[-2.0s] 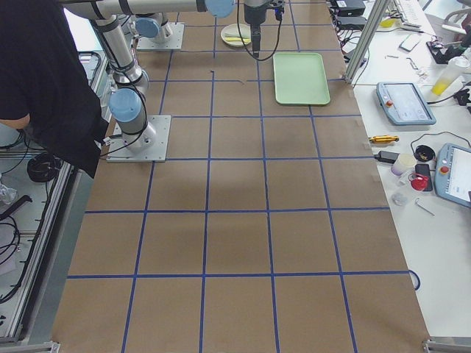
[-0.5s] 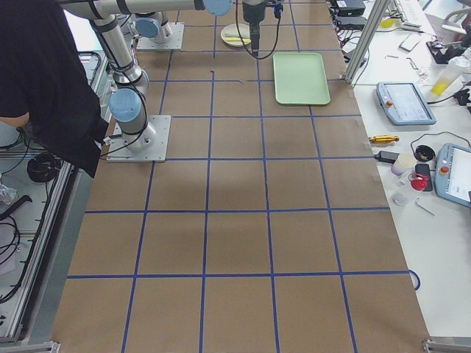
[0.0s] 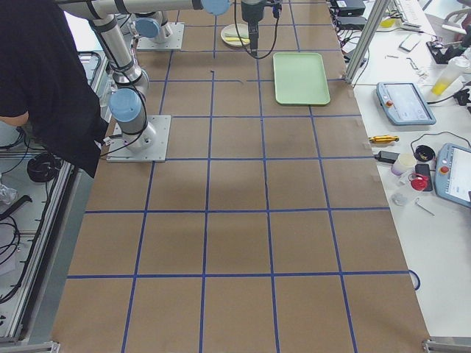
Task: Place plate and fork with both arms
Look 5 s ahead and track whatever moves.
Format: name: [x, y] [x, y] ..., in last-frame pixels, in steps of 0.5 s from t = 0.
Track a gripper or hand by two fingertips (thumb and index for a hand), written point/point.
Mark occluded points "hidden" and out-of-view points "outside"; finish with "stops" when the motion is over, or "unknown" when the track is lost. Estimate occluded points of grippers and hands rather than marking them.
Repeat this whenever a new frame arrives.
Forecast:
cream round plate: [237, 35] [237, 35] [237, 35] [237, 35] [237, 35] [239, 34] [241, 34] [244, 33] [255, 33] [268, 32] [281, 34]
yellow plastic fork: [238, 39] [238, 39] [238, 39] [238, 39] [238, 39] [239, 39] [242, 38] [244, 38] [255, 37] [268, 37] [281, 40]
pale green spoon: [236, 34] [236, 34] [236, 34] [236, 34] [236, 34] [238, 33] [240, 33] [243, 32] [254, 32] [266, 32] [279, 34]
robot's left gripper: outside outside outside/[247, 4] [243, 9]/[243, 17] [237, 17]/[237, 24] [235, 23]/[236, 27] [236, 25]/[237, 26] [240, 22]/[240, 22] [247, 14]/[247, 14] [258, 16]/[258, 16] [277, 25]/[277, 25]

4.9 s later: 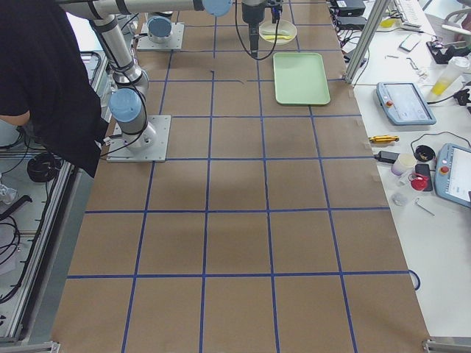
cream round plate: [278, 32] [297, 48] [302, 59] [305, 69] [306, 73] stops
yellow plastic fork: [278, 37] [298, 54] [302, 65] [305, 74] [306, 79] stops
pale green spoon: [276, 32] [295, 48] [299, 59] [302, 69] [303, 72] stops
robot's left gripper: [273, 23]/[274, 23] [291, 38]/[291, 38] [299, 54]/[300, 54] [300, 62]/[300, 62] [299, 64]/[299, 64] [298, 56]/[302, 59] [286, 32]/[290, 36] [270, 7]/[273, 14] outside outside outside

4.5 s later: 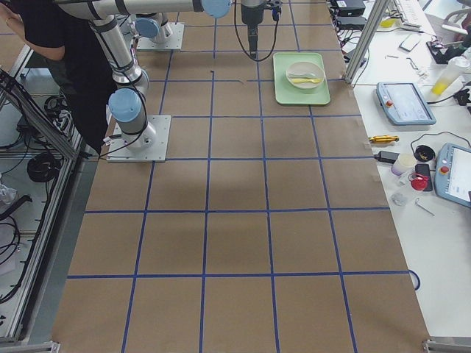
person's hand: outside outside [103, 91]/[100, 98] [97, 79]/[94, 86] [89, 64]/[86, 71] [82, 52]/[78, 59] [75, 75]/[71, 83] [72, 96]/[67, 104] [86, 103]/[83, 112] [93, 110]/[91, 119] [80, 112]/[77, 121]
robot's right gripper: [253, 44]/[253, 58] [255, 46]/[255, 60] [276, 51]/[279, 64] [297, 60]/[300, 74] [299, 71]/[301, 84] [300, 76]/[301, 84] [299, 76]/[301, 83] [298, 79]/[299, 85] [298, 81]/[299, 84] [300, 76]/[301, 79] [300, 77]/[300, 79]

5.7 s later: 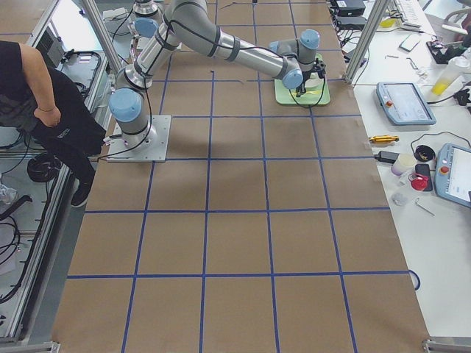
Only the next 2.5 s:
person's hand: [60, 116]/[57, 124] [58, 120]/[55, 127] [57, 125]/[54, 131] [56, 132]/[53, 137] [55, 141]/[52, 146] [54, 151]/[51, 156]
robot's right gripper: [297, 93]/[297, 97] [296, 93]/[297, 99] [294, 76]/[297, 90] [271, 49]/[273, 64] [259, 41]/[260, 56] [258, 43]/[259, 57]

